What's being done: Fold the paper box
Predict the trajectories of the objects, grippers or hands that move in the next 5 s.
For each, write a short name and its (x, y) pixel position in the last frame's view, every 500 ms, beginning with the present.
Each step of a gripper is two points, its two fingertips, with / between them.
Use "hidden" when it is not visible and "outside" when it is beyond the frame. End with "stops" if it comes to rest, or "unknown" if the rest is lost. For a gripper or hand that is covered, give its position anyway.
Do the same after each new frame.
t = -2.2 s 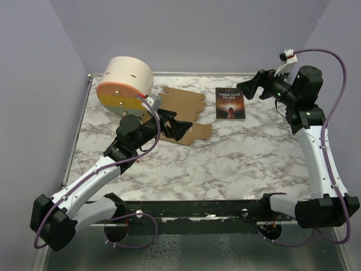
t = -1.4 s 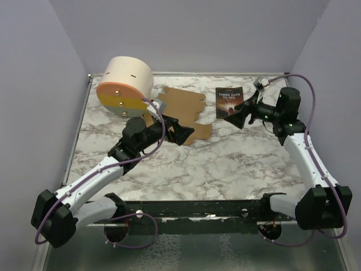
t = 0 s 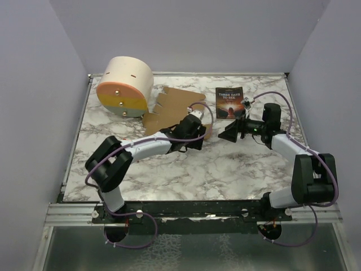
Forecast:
brown cardboard box blank: (178, 115) (180, 115) (187, 115) (195, 116) (197, 117) (198, 117) (199, 117) (198, 116) (195, 114) (194, 112) (196, 110)
robot's left gripper: (188, 140)/(200, 143) (189, 141)/(191, 142) (193, 142)/(193, 142) (201, 143)/(201, 143) (203, 144)/(203, 144) (203, 144)/(203, 144) (203, 145)/(203, 145) (205, 144)/(207, 145) (188, 135)/(198, 137) (151, 119)/(167, 122) (153, 115)/(163, 116)

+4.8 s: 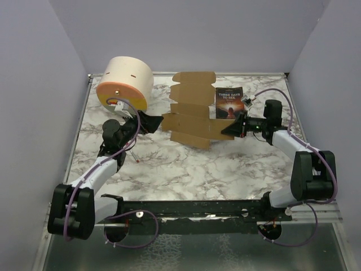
brown cardboard box blank: (194, 111) (197, 109) (199, 107) (191, 106) (189, 109) (190, 108) (190, 107) (195, 115) (199, 121) (199, 125) (200, 125)
robot's left gripper: (151, 116)/(163, 117) (152, 114)/(161, 114) (152, 109)/(159, 112) (155, 101)/(160, 107) (155, 89)/(160, 97) (164, 86)/(167, 92) (169, 87)/(170, 89) (168, 103)/(168, 103) (172, 115)/(172, 115) (175, 120)/(176, 120) (176, 119)/(176, 119)
robot's right gripper: (222, 131)/(222, 130) (222, 133)/(222, 132) (224, 133)/(224, 132) (227, 133)/(226, 131) (227, 135)/(227, 134) (227, 135)/(227, 134) (227, 135)/(227, 134) (227, 136)/(227, 127) (231, 130)/(233, 110) (233, 120)/(238, 98) (230, 118)/(233, 102)

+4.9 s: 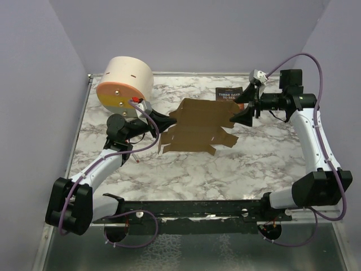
brown cardboard box blank: (200, 125) (200, 125) (200, 125) (200, 125) (200, 126) (199, 127) (199, 128) (199, 128) (204, 119) (206, 116) (210, 112)
robot's left gripper: (176, 119)/(176, 119) (176, 119)/(176, 119) (177, 119)/(177, 120) (177, 119)/(177, 119) (177, 119)/(177, 119) (176, 119)/(176, 119) (177, 119)/(177, 119) (176, 118)/(176, 118) (156, 112)/(167, 120) (156, 124)/(163, 126) (163, 134)/(165, 134)
robot's right gripper: (230, 119)/(233, 102) (226, 120)/(227, 108) (224, 115)/(225, 108) (224, 114)/(224, 110) (223, 116)/(223, 115) (223, 118)/(224, 115) (224, 120)/(224, 116) (223, 119)/(223, 118) (227, 111)/(227, 110) (231, 108)/(231, 107) (234, 106)/(234, 105)

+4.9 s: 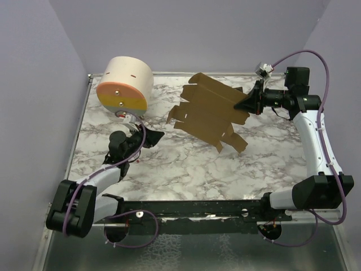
brown cardboard box blank: (210, 112) (209, 112) (208, 113) (208, 113) (207, 112) (208, 112) (210, 112) (210, 106) (208, 95) stops
robot's left gripper: (161, 132)/(164, 132) (161, 137)/(165, 139) (159, 130)/(168, 138) (160, 129)/(170, 138) (164, 125)/(171, 133) (170, 127)/(170, 127) (175, 133)/(177, 135) (153, 125)/(160, 131) (149, 112)/(155, 115) (156, 112)/(160, 114) (158, 112)/(161, 117)
robot's right gripper: (234, 106)/(234, 105) (234, 106)/(234, 105) (233, 106)/(234, 105) (233, 106)/(233, 105) (234, 105)/(234, 104) (234, 105)/(234, 104) (233, 106)/(234, 105) (239, 91)/(239, 90) (241, 83)/(241, 82) stops

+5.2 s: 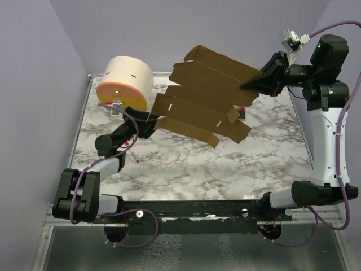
robot's left gripper: (160, 113)/(162, 119) (161, 115)/(163, 122) (159, 114)/(162, 121) (157, 113)/(160, 121) (157, 114)/(160, 122) (158, 115)/(161, 122) (139, 110)/(141, 112) (154, 109)/(155, 111) (164, 115)/(165, 120) (160, 114)/(162, 118) (160, 114)/(162, 119)

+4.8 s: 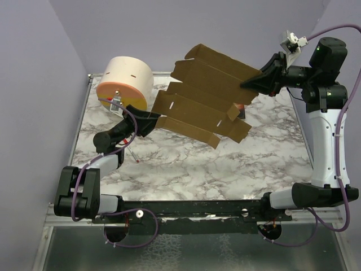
brown cardboard box blank: (205, 95) (205, 96) (206, 97) (208, 99) (211, 101) (212, 102) (213, 101) (214, 101) (215, 102) (216, 99) (217, 85)
robot's left gripper: (160, 113)/(161, 118) (160, 114)/(162, 120) (164, 116)/(165, 123) (169, 120)/(169, 125) (176, 124)/(176, 128) (180, 125)/(180, 127) (180, 125)/(180, 128) (186, 125)/(186, 128) (186, 126)/(186, 126) (178, 123)/(178, 124) (164, 130)/(167, 130)
robot's right gripper: (241, 83)/(241, 82) (241, 83)/(241, 81) (241, 83)/(241, 82) (241, 83)/(241, 82) (240, 84)/(240, 83) (239, 85)/(239, 84) (239, 85)/(239, 84) (238, 87)/(238, 86) (239, 86)/(239, 85) (240, 85)/(241, 84) (246, 72)/(246, 71)

